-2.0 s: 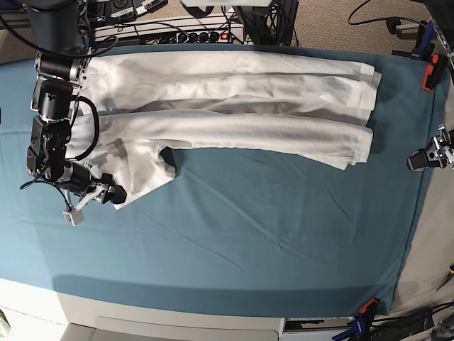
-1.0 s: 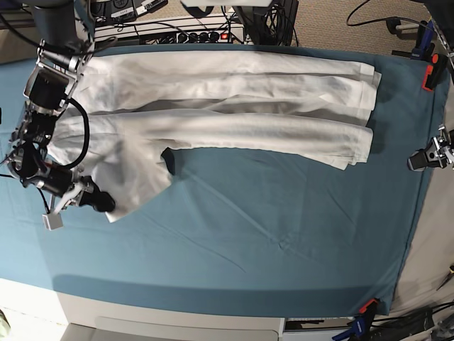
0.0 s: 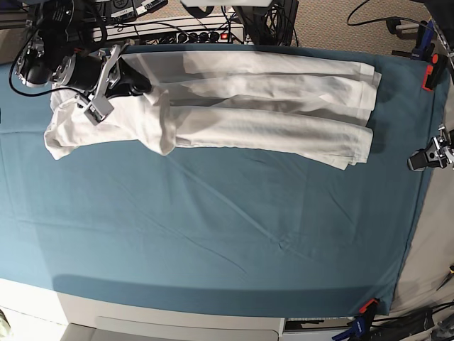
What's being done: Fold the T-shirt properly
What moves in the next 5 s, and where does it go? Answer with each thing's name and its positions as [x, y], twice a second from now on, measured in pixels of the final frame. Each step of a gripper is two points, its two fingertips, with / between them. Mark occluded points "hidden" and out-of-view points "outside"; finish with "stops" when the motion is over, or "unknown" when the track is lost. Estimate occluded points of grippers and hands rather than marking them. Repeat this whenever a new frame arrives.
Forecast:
robot's left gripper: [416, 173]/[413, 174] [416, 173]/[413, 174] [416, 173]/[413, 174] [416, 168]/[410, 171] [408, 137]/[401, 137] [381, 128]/[375, 129] [360, 126]/[354, 125] [357, 127]/[353, 126] [355, 127]/[355, 127] stops
robot's right gripper: [146, 81]/[145, 82] [142, 74]/[141, 76] [149, 57]/[139, 67] [127, 100]/[113, 108] [77, 135]/[61, 136] [61, 133]/[46, 131] [61, 134]/[46, 131] [61, 134]/[46, 131] [61, 134]/[46, 131] [65, 135]/[50, 132] [79, 131]/[67, 128]

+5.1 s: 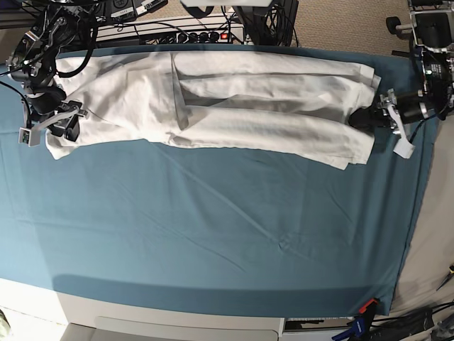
white T-shirt: [215, 103] [211, 102] [195, 102] [177, 101] [164, 100] [159, 99] stops
robot's left gripper: [352, 128]/[351, 127] [330, 133]/[329, 132] [302, 130]/[301, 129] [239, 110]/[238, 108] [182, 94]/[181, 93] [167, 107]/[166, 105] [167, 106]/[166, 104] [149, 95]/[143, 78] [158, 111]/[157, 110] [210, 115]/[210, 114] [179, 75]/[179, 75]
robot's right gripper: [79, 132]/[66, 129] [78, 132]/[66, 128] [70, 128]/[58, 124] [63, 130]/[50, 126] stops

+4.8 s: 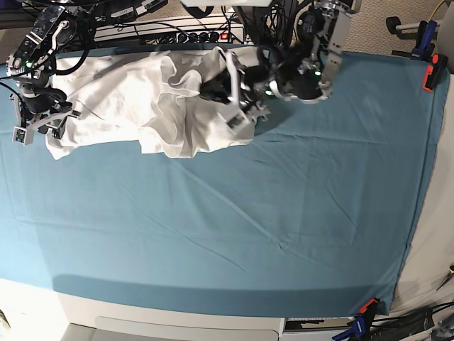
robot's left gripper: [201, 97]/[200, 96] [166, 66]/[165, 65] [209, 134]/[209, 133] [176, 133]/[176, 132] [166, 138]/[165, 138] [176, 149]/[176, 148] [193, 135]/[192, 134] [193, 132]/[190, 127] [193, 133]/[189, 127] [194, 133]/[191, 128] [224, 153]/[220, 148]
robot's right gripper: [64, 130]/[51, 126] [64, 131]/[51, 126] [64, 131]/[51, 126] [64, 131]/[51, 126] [64, 131]/[51, 127] [25, 125]/[13, 119] [37, 109]/[26, 101] [66, 108]/[58, 102] [74, 113]/[66, 107] [71, 110]/[70, 110] [69, 128]/[68, 128]

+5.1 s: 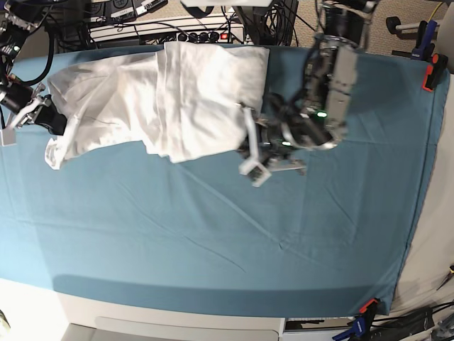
white T-shirt: [162, 100] [179, 103] [201, 104] stops
robot's left gripper: [242, 158]/[238, 153] [322, 170]/[317, 167] [351, 179]/[346, 176] [351, 179]/[346, 176] [351, 179]/[346, 176] [351, 179]/[346, 176] [351, 179]/[346, 176] [346, 180]/[341, 177] [300, 147]/[296, 143] stops
robot's right gripper: [70, 126]/[69, 126] [119, 106]/[118, 106] [190, 101]/[189, 101] [222, 102]/[221, 103] [227, 104]/[225, 105] [249, 96]/[239, 104] [274, 87]/[266, 96] [170, 132]/[158, 138] [110, 128]/[98, 130] [187, 87]/[186, 88] [228, 83]/[226, 83]

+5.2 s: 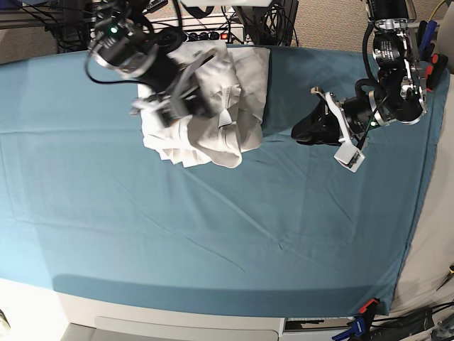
robot's left gripper: [299, 143]/[295, 140] [300, 144]/[296, 140] [300, 144]/[296, 140] [300, 144]/[296, 140] [300, 144]/[296, 140] [300, 144]/[296, 140] [300, 144]/[296, 140] [303, 143]/[299, 139] [306, 127]/[297, 119] [306, 127]/[296, 118] [310, 123]/[296, 113]
robot's right gripper: [208, 106]/[207, 107] [117, 130]/[117, 130] [188, 130]/[187, 130] [198, 134]/[198, 134] [202, 132]/[202, 132] [236, 126]/[236, 127] [238, 128]/[238, 128] [210, 161]/[195, 168] [136, 142]/[120, 143] [135, 145]/[121, 144] [172, 140]/[162, 140]

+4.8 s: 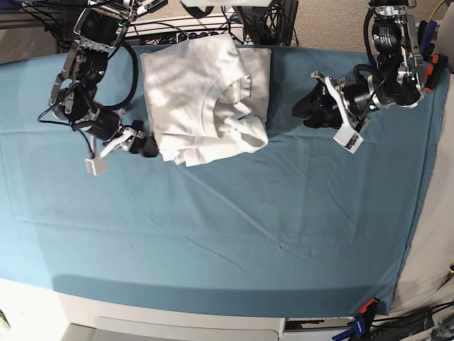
white T-shirt: [206, 99] [210, 97] [210, 97] [209, 96] [210, 97] [225, 92] [231, 97] [232, 102] [232, 107] [232, 110] [232, 112]
robot's left gripper: [306, 127]/[296, 119] [310, 93]/[296, 84] [285, 72]/[271, 63] [252, 57]/[238, 46] [252, 65]/[249, 63] [274, 92]/[272, 90] [277, 132]/[274, 130] [251, 149]/[249, 147] [258, 157]/[250, 150] [303, 201]/[288, 192] [298, 149]/[297, 148]
robot's right gripper: [158, 146]/[147, 144] [176, 139]/[166, 139] [176, 140]/[166, 140] [176, 140]/[166, 140] [173, 137]/[171, 138] [173, 105]/[170, 106] [176, 75]/[175, 75] [195, 60]/[193, 60] [196, 60]/[187, 64] [157, 104]/[147, 107] [192, 97]/[192, 97]

